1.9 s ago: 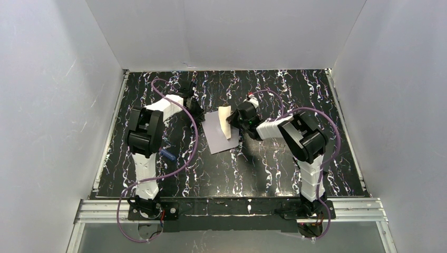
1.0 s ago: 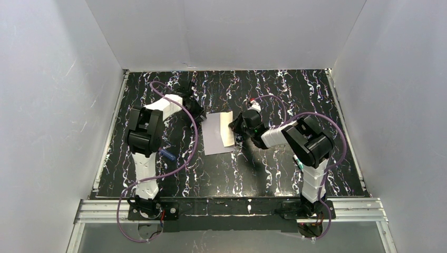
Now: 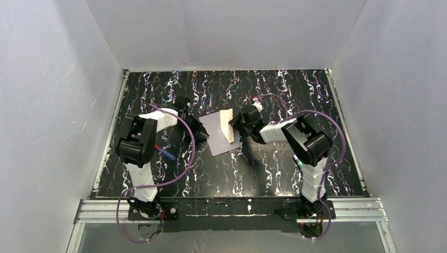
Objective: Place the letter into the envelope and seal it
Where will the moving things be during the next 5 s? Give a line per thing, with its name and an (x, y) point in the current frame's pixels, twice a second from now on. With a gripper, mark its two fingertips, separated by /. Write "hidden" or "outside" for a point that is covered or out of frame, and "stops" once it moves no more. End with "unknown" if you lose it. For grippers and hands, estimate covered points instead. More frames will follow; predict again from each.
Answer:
cream folded letter: (227, 126) (228, 129) (229, 129) (230, 130) (229, 130) (230, 131) (232, 130) (234, 135) (232, 134) (230, 132) (228, 131)
robot's left gripper: (206, 138)/(208, 136) (207, 137)/(208, 136) (207, 132)/(208, 131) (206, 125)/(206, 124) (205, 125)/(208, 122) (206, 118)/(208, 116) (211, 119)/(212, 119) (213, 121)/(213, 120) (213, 121)/(213, 121) (209, 122)/(214, 118) (204, 138)/(210, 134)
robot's right gripper: (230, 123)/(230, 123) (231, 126)/(231, 126) (233, 129)/(233, 129) (230, 130)/(230, 130) (231, 129)/(231, 129) (233, 128)/(233, 128) (235, 127)/(235, 127) (235, 132)/(235, 132) (232, 131)/(232, 131) (230, 129)/(230, 129) (226, 129)/(226, 129)

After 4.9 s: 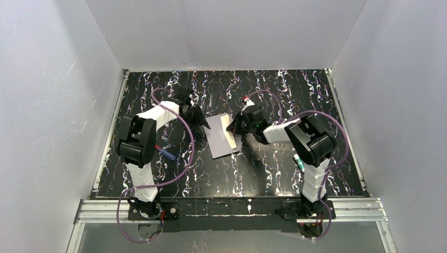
robot's left gripper: (203, 133)/(209, 129) (207, 140)/(210, 138) (207, 140)/(208, 139) (204, 137)/(206, 136) (200, 128)/(205, 126) (206, 124)/(209, 122) (207, 124)/(210, 121) (207, 123)/(210, 121) (206, 125)/(210, 121) (210, 128)/(211, 126) (210, 128)/(212, 126)
robot's right gripper: (228, 129)/(228, 129) (222, 127)/(222, 127) (222, 126)/(228, 126) (232, 125)/(233, 125) (231, 120)/(235, 120) (231, 120)/(231, 120) (227, 120)/(227, 120) (226, 120)/(227, 120) (230, 116)/(234, 117) (228, 123)/(230, 123) (225, 121)/(228, 123)

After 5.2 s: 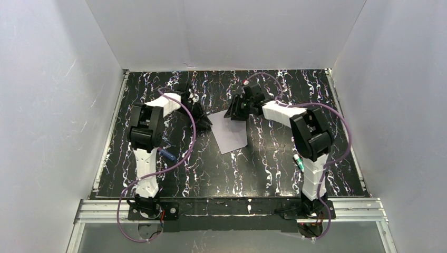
green and white glue stick: (300, 163) (300, 163) (300, 163) (300, 163) (300, 163) (298, 163) (295, 162) (293, 162) (275, 141) (256, 125) (243, 115)
robot's left gripper: (208, 127)/(211, 124) (154, 109)/(175, 102) (151, 109)/(172, 103) (157, 107)/(178, 102) (155, 104)/(176, 100) (155, 104)/(176, 100) (155, 104)/(176, 100) (155, 104)/(177, 100) (175, 104)/(193, 100) (234, 123)/(244, 119) (242, 118)/(246, 117)
robot's right gripper: (225, 116)/(231, 118) (268, 110)/(283, 113) (293, 149)/(306, 152) (295, 159)/(305, 161) (297, 160)/(304, 161) (295, 148)/(303, 149) (291, 157)/(300, 159) (291, 157)/(297, 159) (276, 143)/(279, 145) (252, 111)/(254, 113) (244, 108)/(245, 110)

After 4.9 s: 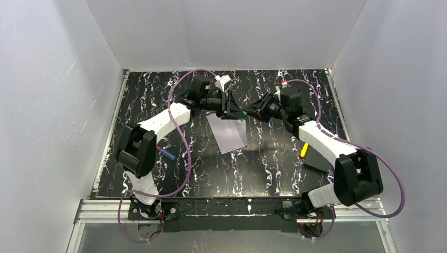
green and white glue stick: (243, 116) (243, 114) (242, 116) (239, 121) (234, 127) (233, 127) (233, 126) (232, 125) stops
robot's left gripper: (242, 118)/(246, 116) (243, 118)/(244, 118) (240, 122)/(242, 122) (236, 126)/(237, 127) (229, 132)/(230, 133) (230, 133)/(230, 134) (229, 131)/(230, 132) (227, 129)/(228, 130) stops
robot's right gripper: (244, 109)/(245, 111) (243, 107)/(244, 109) (242, 111)/(244, 114) (242, 117)/(244, 119) (254, 109)/(254, 109) (235, 116)/(242, 122) (231, 121)/(232, 122) stops

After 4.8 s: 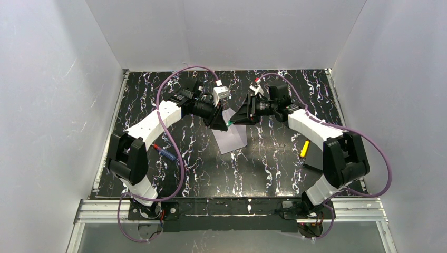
green and white glue stick: (230, 124) (229, 123) (229, 124) (228, 122) (221, 126) (221, 118) (223, 113) (224, 110) (228, 98) (230, 87) (227, 86)
robot's left gripper: (227, 128)/(228, 129) (226, 127)/(228, 130) (227, 126)/(228, 128) (227, 125)/(227, 127) (217, 130)/(218, 132) (220, 124)/(221, 126) (222, 117)/(224, 118) (222, 118)/(224, 120) (228, 104)/(230, 105) (232, 92)/(233, 92) (232, 88)/(234, 88)
robot's right gripper: (230, 120)/(232, 122) (230, 121)/(231, 122) (230, 120)/(231, 121) (232, 119)/(233, 121) (248, 111)/(250, 113) (275, 134)/(279, 135) (276, 139)/(282, 140) (273, 138)/(284, 140) (262, 95)/(274, 98) (233, 79)/(238, 80) (228, 77)/(229, 78)

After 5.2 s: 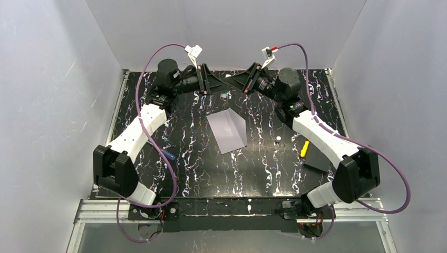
robot's left gripper: (228, 87)/(231, 86) (225, 89)/(226, 89) (225, 89)/(225, 89) (227, 92)/(227, 91) (223, 88)/(225, 87) (222, 87)/(224, 86) (222, 87)/(224, 86) (222, 87)/(223, 86) (223, 88)/(224, 87) (221, 86)/(222, 85) (221, 85)/(222, 84)
robot's right gripper: (224, 79)/(225, 79) (220, 83)/(221, 83) (219, 82)/(219, 83) (218, 81)/(225, 84) (214, 99)/(224, 97) (217, 97)/(228, 98) (216, 97)/(221, 99) (217, 94)/(219, 94) (216, 96)/(217, 96) (217, 93)/(222, 94) (214, 95)/(217, 96)

